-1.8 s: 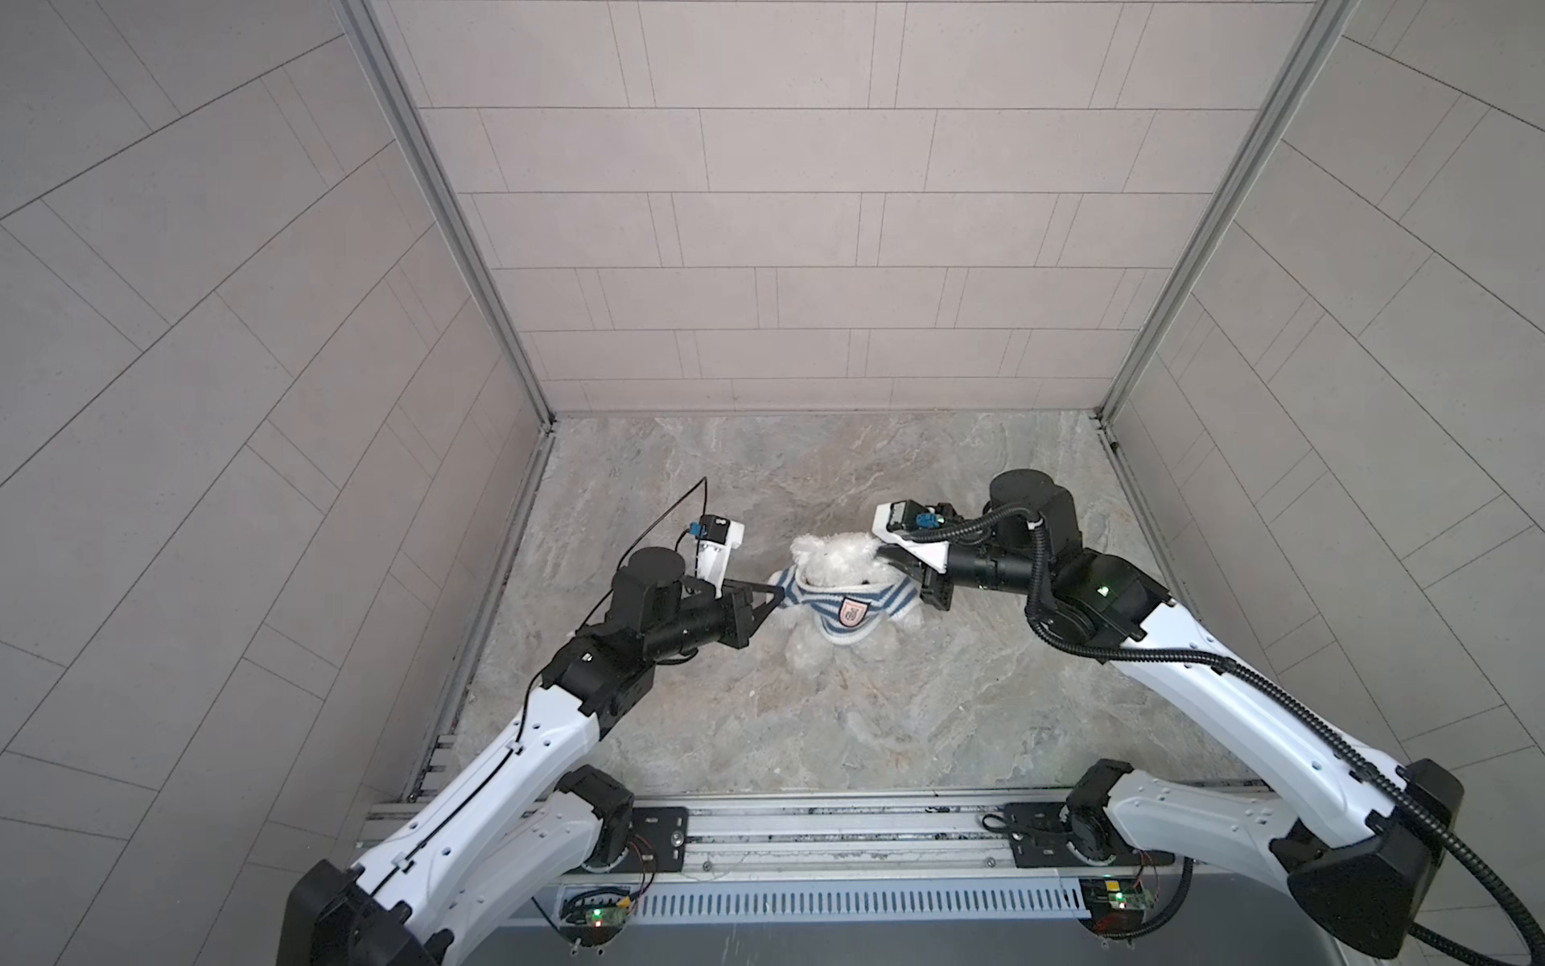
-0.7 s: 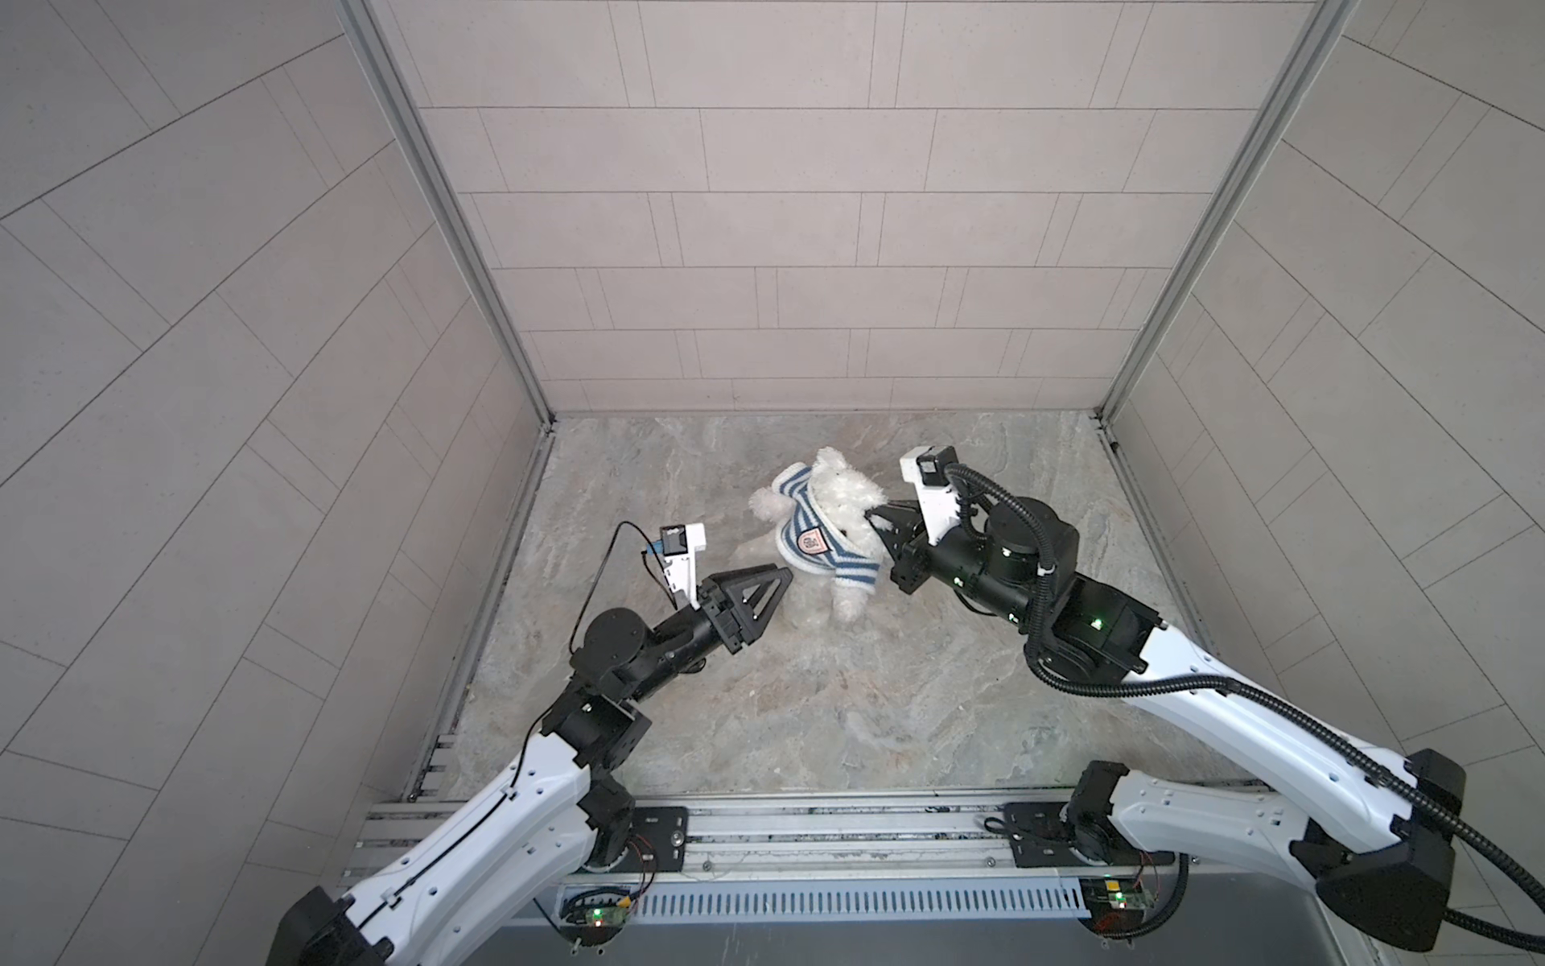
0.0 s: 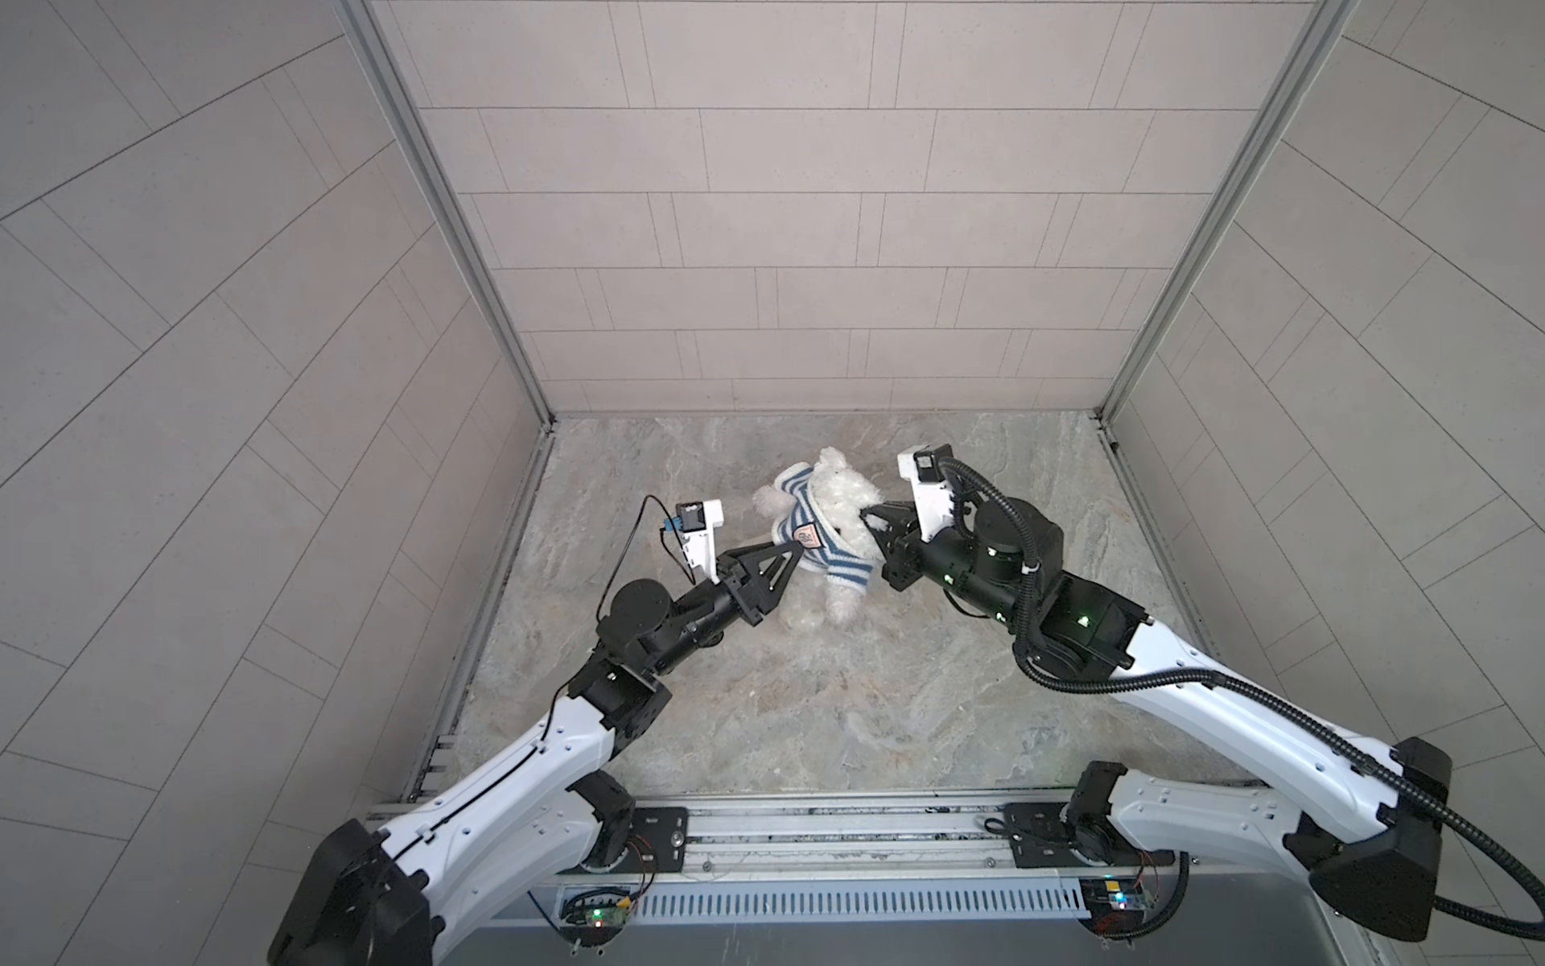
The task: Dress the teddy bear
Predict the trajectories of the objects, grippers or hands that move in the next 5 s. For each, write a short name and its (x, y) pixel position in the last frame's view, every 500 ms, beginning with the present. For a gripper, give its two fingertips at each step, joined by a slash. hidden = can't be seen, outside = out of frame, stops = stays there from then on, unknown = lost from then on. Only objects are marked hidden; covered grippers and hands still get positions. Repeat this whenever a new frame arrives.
white teddy bear: (828, 529) (830, 529) (833, 526) (830, 522) (827, 517) (830, 535) (839, 572) (841, 556) (836, 567) (824, 574) (812, 582)
blue and white striped sweater: (818, 536) (821, 534) (821, 531) (820, 533) (819, 535) (826, 555) (839, 592) (844, 569) (827, 568) (815, 577) (804, 586)
left gripper: (797, 543)/(804, 548) (799, 546)/(804, 551) (797, 548)/(802, 553) (792, 564)/(803, 570) (787, 578)/(805, 585) (777, 579)/(806, 600) (764, 568)/(804, 615) (782, 549)/(797, 560) (775, 594)/(785, 603) (773, 606)/(783, 615) (772, 617)/(781, 625)
right gripper: (862, 507)/(859, 514) (862, 505)/(859, 512) (859, 502)/(857, 510) (856, 499)/(853, 506) (852, 495)/(849, 502) (858, 514)/(855, 521) (873, 553)/(871, 560) (858, 536)/(857, 546) (816, 600)/(814, 611) (804, 615)/(801, 627) (793, 627)/(791, 639)

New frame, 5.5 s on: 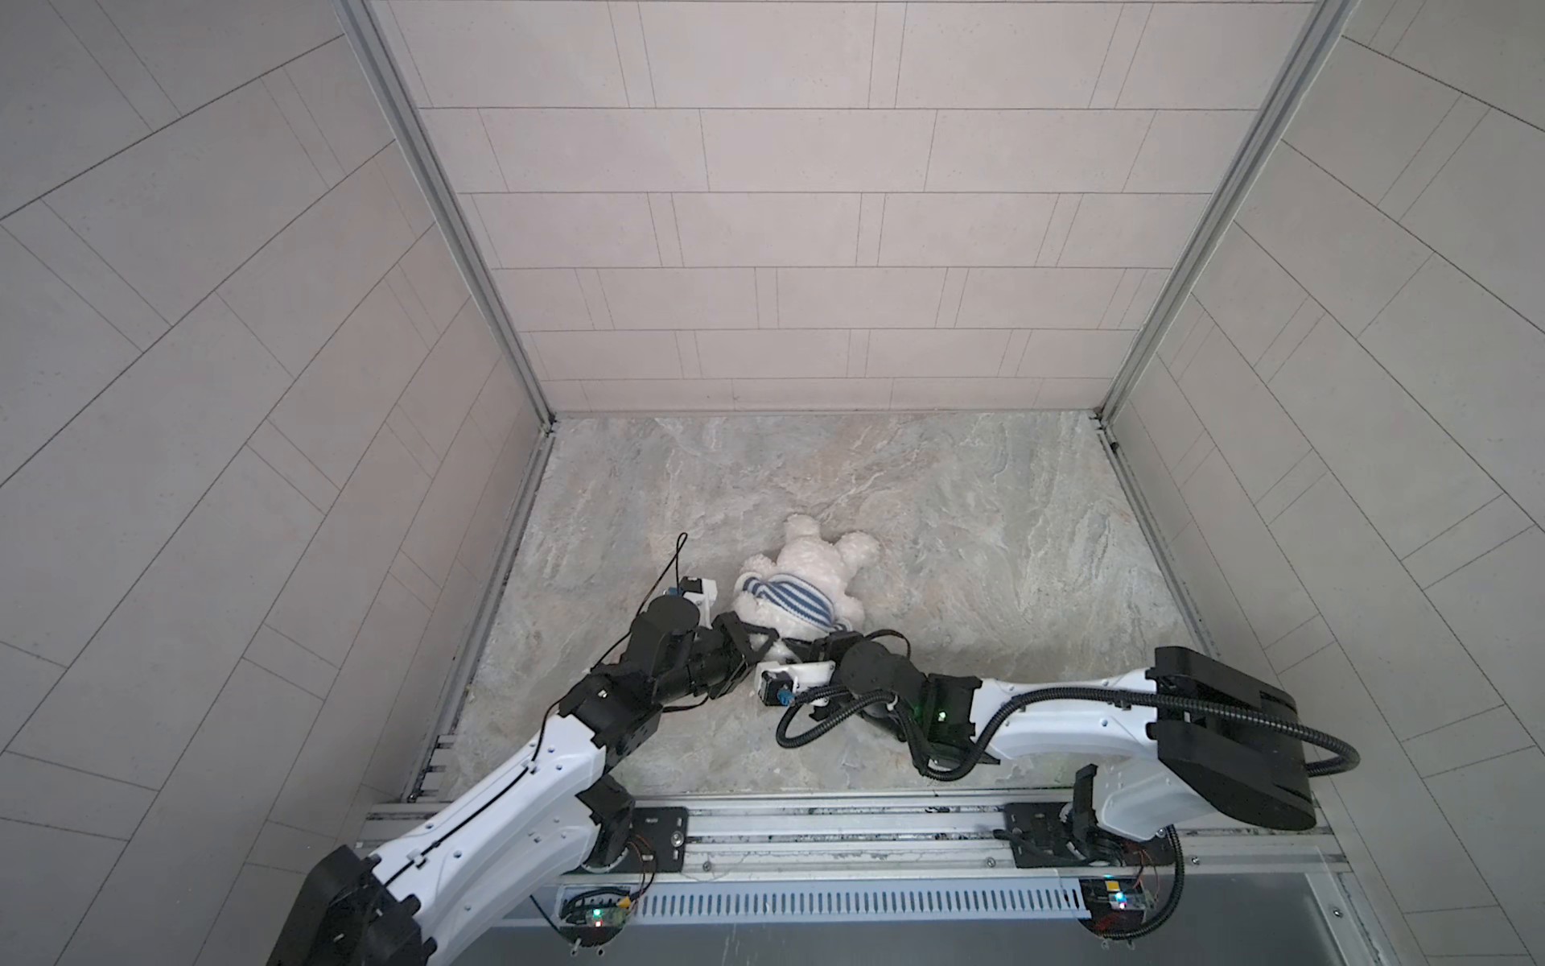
right gripper: (782, 640)/(780, 652) (807, 618)/(798, 634) (833, 597)/(816, 616) (821, 601)/(804, 621) (818, 611)/(809, 621) (832, 603)/(825, 610) (853, 590)/(847, 598) (872, 583)/(857, 598) (899, 606)/(871, 631) (882, 605)/(858, 625) (861, 594)/(845, 607)

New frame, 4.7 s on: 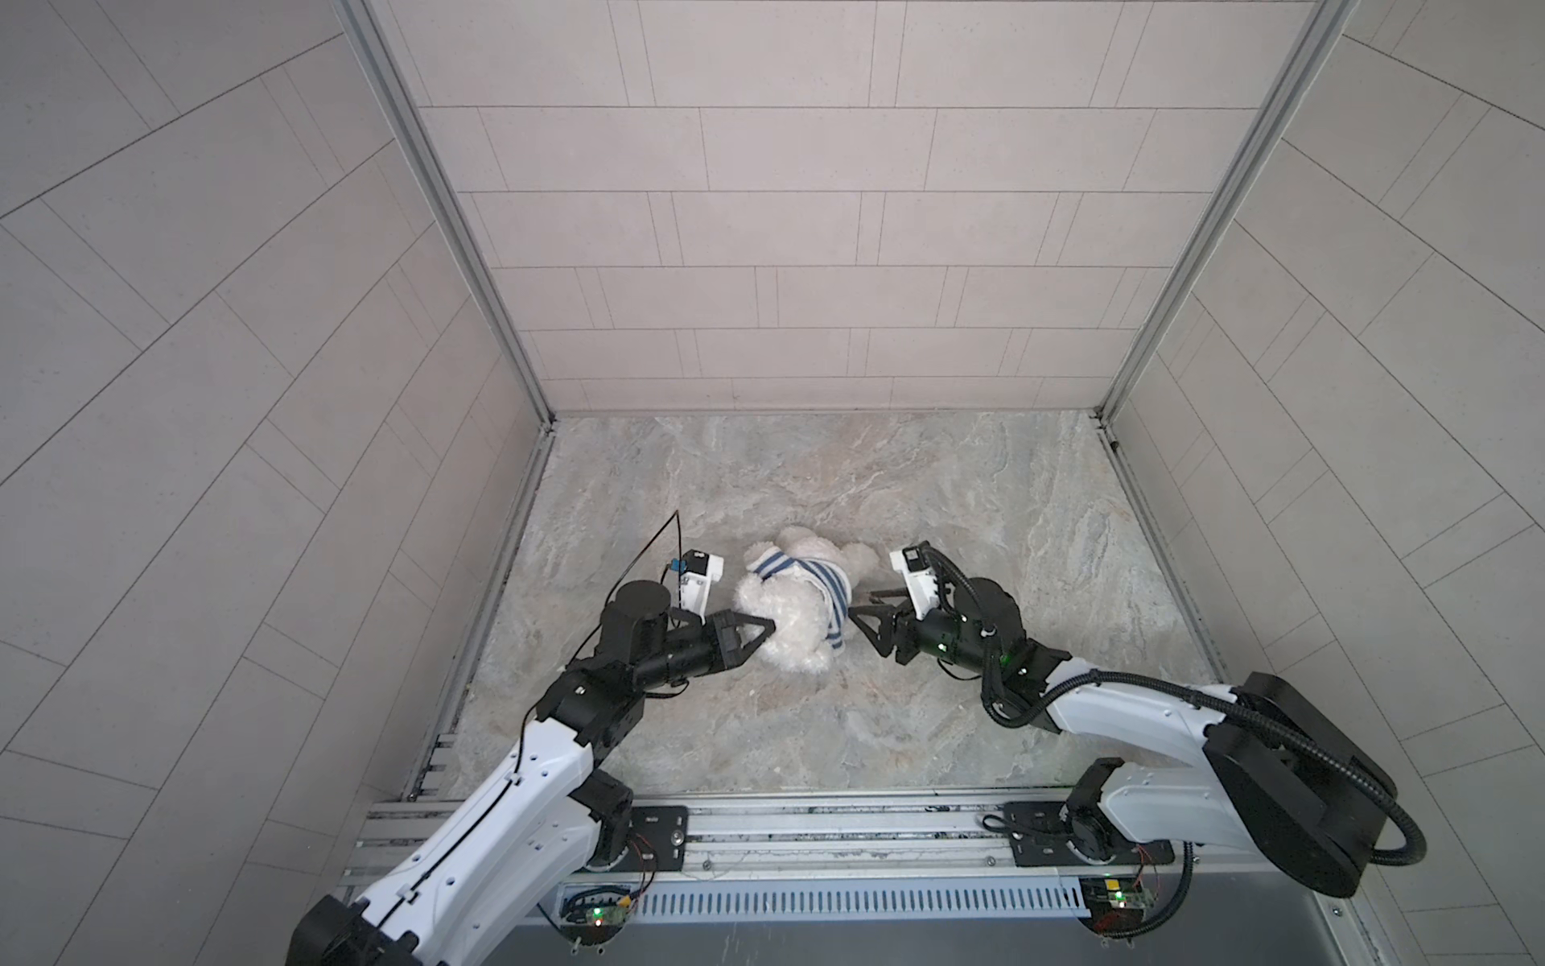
white teddy bear: (799, 599) (799, 599) (793, 595) (778, 587) (761, 581) (745, 575) (745, 572) (748, 570) (769, 570) (813, 559) (816, 558)
blue and white striped sweater: (811, 587) (811, 587) (811, 584) (806, 582) (792, 588) (772, 581) (767, 574) (770, 575) (790, 591) (814, 576) (815, 573)
left gripper: (772, 618)/(777, 625) (772, 618)/(777, 625) (769, 605)/(772, 613) (757, 579)/(760, 588) (744, 565)/(748, 573) (733, 561)/(738, 568) (736, 563)/(741, 570) (743, 563)/(748, 570) (755, 545)/(762, 552) (726, 541)/(733, 548) (737, 548)/(743, 557)
right gripper: (869, 594)/(847, 611) (855, 594)/(843, 605) (851, 595)/(845, 602) (860, 601)/(854, 610) (868, 613)/(859, 627) (856, 566)/(837, 609) (821, 545)/(798, 605) (780, 546)/(767, 604) (800, 562)/(797, 581) (860, 554)/(853, 564) (867, 555)/(860, 564)

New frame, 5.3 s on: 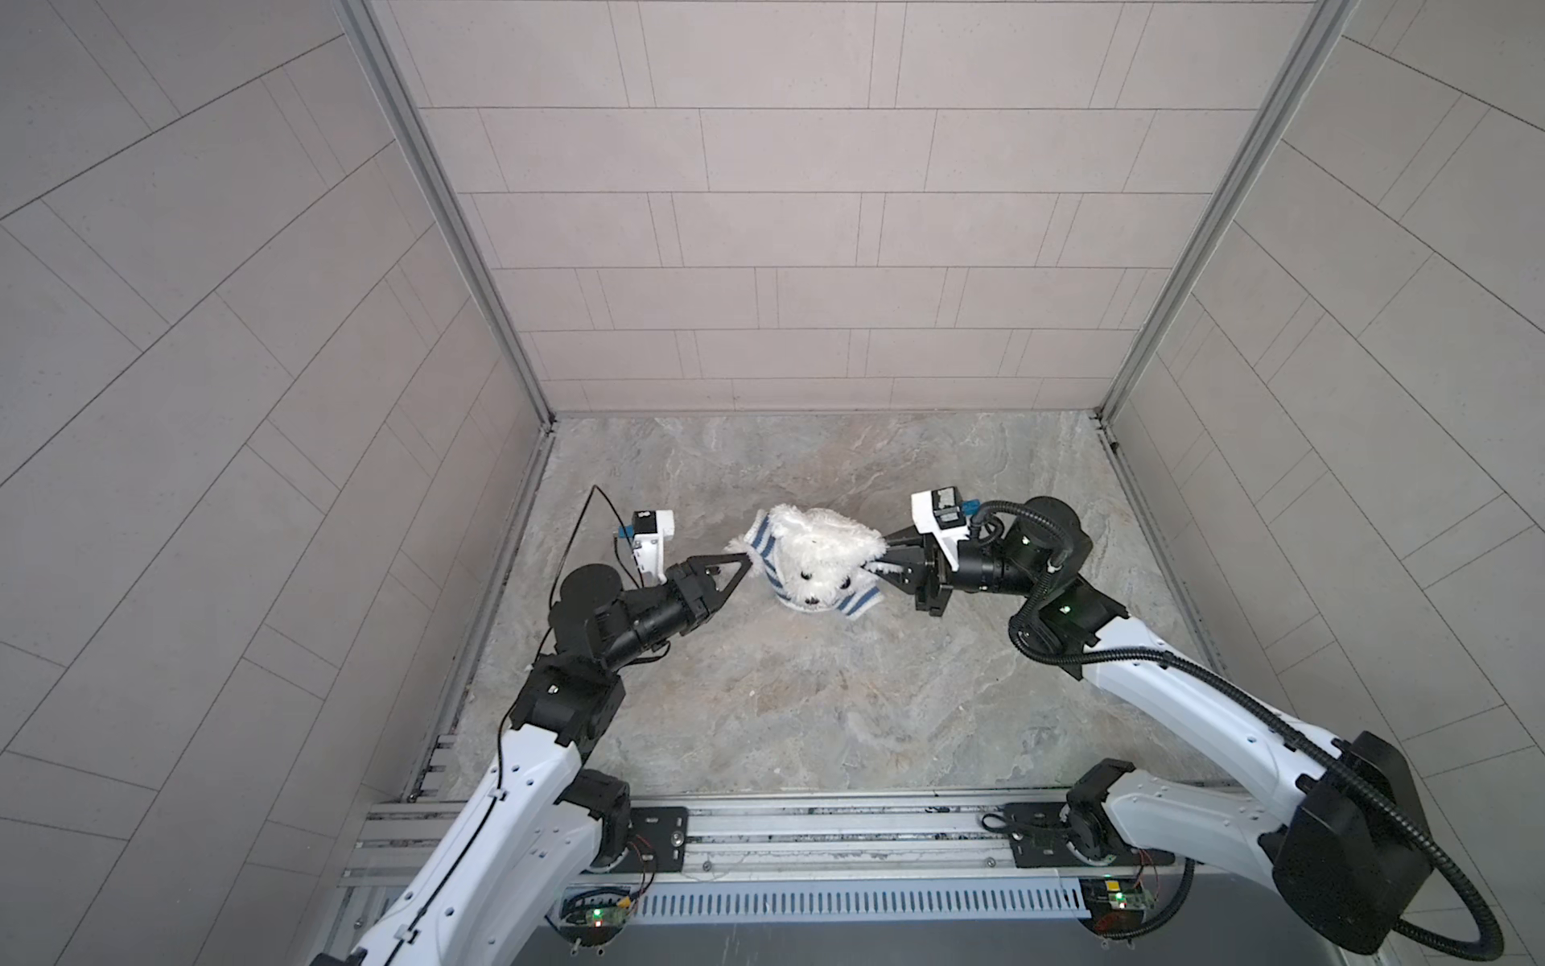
white teddy bear: (816, 558) (811, 568) (799, 583) (788, 596) (781, 602) stops
blue and white striped sweater: (814, 572) (792, 575) (787, 585) (784, 597) (783, 605) stops
left gripper: (746, 553)/(751, 563) (744, 551)/(748, 560) (754, 564)/(759, 572) (761, 573)/(766, 581) (758, 586)/(763, 593) (744, 612)/(751, 620) (755, 596)/(762, 603) (760, 616)/(766, 623) (764, 624)/(769, 632) (770, 626)/(775, 633) (779, 628)/(783, 635)
right gripper: (869, 555)/(862, 565) (874, 548)/(859, 597) (866, 556)/(849, 607) (862, 563)/(841, 613) (861, 570)/(841, 613) (860, 577)/(842, 612) (854, 589)/(839, 616) stops

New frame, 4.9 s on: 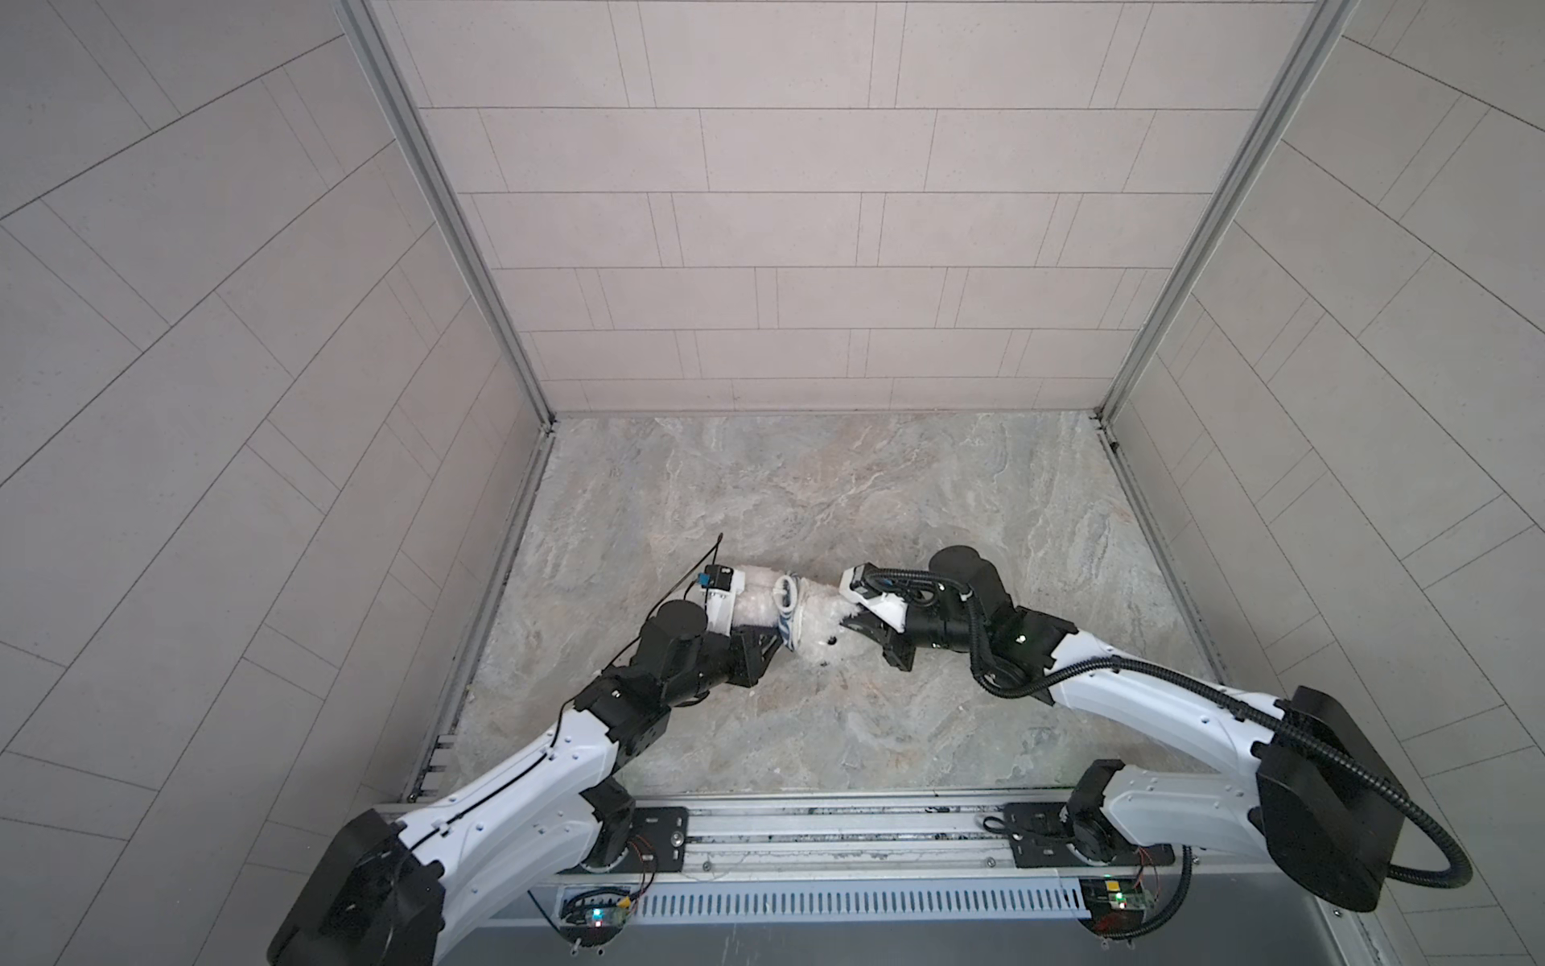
left gripper: (780, 628)/(785, 635) (770, 626)/(774, 631) (758, 618)/(760, 623) (779, 600)/(781, 605) (744, 597)/(746, 602) (728, 627)/(730, 633) (746, 623)/(749, 630) (768, 614)/(773, 624) (770, 631)/(775, 640) (779, 658)/(784, 664) (797, 660)/(802, 666)
right gripper: (852, 597)/(840, 623) (855, 597)/(843, 622) (863, 605)/(856, 619) (858, 622)/(853, 634) (867, 625)/(862, 637) (876, 622)/(871, 635) (869, 619)/(865, 636) (850, 623)/(847, 640) (843, 610)/(841, 627) (831, 590)/(829, 608) (832, 589)/(829, 607)

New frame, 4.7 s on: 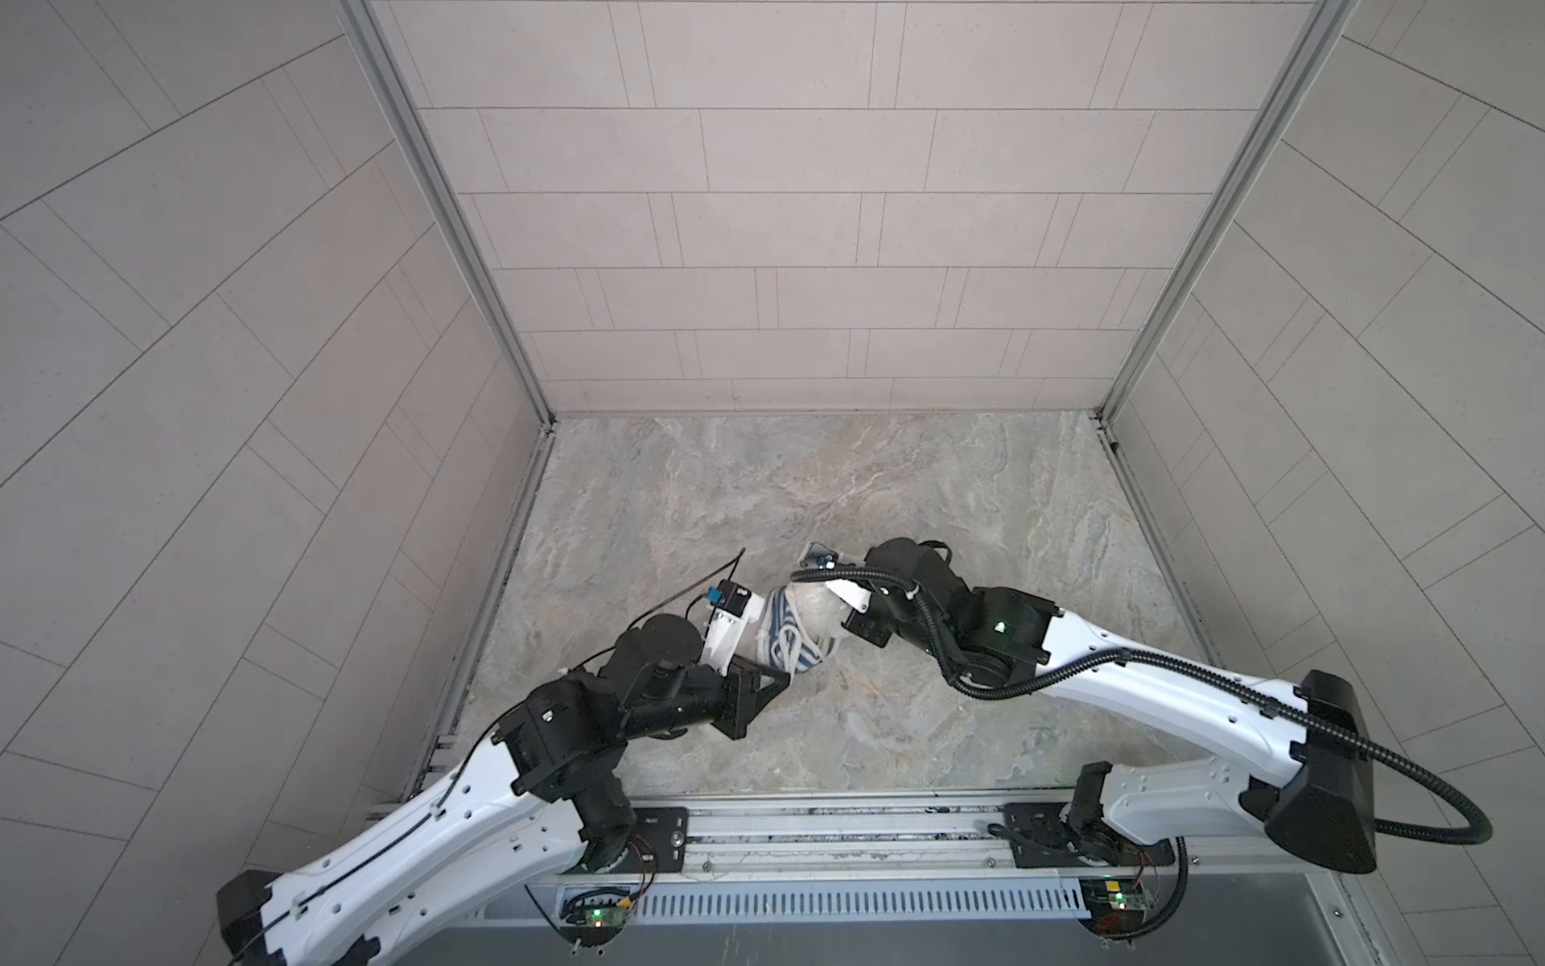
left gripper: (787, 674)/(792, 679) (806, 649)/(811, 655) (817, 644)/(821, 650) (818, 662)/(820, 667) (796, 647)/(801, 653) (789, 619)/(793, 626) (790, 613)/(795, 621) (785, 613)/(789, 622) (779, 612)/(782, 620) (772, 611)/(775, 618) (761, 626)/(763, 631)
right gripper: (826, 582)/(823, 601) (837, 595)/(834, 612) (849, 592)/(846, 608) (861, 577)/(857, 589) (862, 603)/(857, 615) (865, 605)/(860, 617) (864, 604)/(859, 616) (867, 605)/(862, 617) (870, 607)/(865, 619) (874, 609)/(869, 621) (877, 581)/(872, 593)

